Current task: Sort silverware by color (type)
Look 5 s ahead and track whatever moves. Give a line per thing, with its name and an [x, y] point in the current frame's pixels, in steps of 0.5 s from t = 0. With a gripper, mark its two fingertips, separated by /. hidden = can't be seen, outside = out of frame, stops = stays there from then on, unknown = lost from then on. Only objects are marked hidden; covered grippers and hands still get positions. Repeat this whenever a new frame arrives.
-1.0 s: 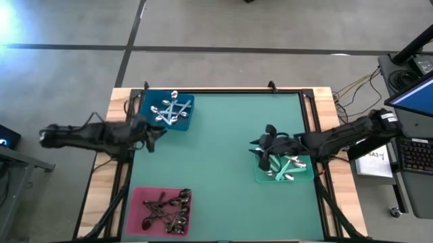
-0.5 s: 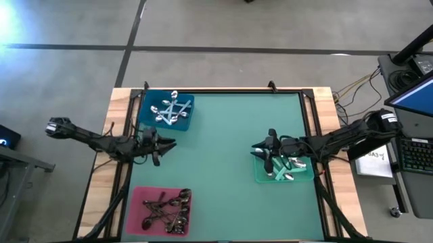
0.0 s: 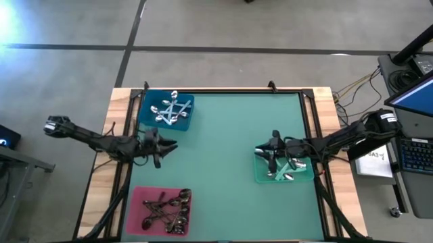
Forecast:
robot's left gripper: [177, 142]/[178, 145] [179, 145]/[179, 148] [179, 148]/[180, 151] [178, 147]/[179, 150] [172, 140]/[172, 143] [167, 136]/[166, 139] [168, 137]/[167, 140] [169, 138]/[168, 140] [170, 139]/[170, 141] [171, 140]/[171, 143] [173, 141]/[173, 144]
robot's right gripper: [254, 152]/[255, 148] [257, 150]/[258, 146] [259, 147]/[260, 143] [259, 147]/[260, 143] [264, 138]/[265, 134] [280, 127]/[280, 123] [292, 121]/[291, 118] [288, 123]/[288, 119] stops

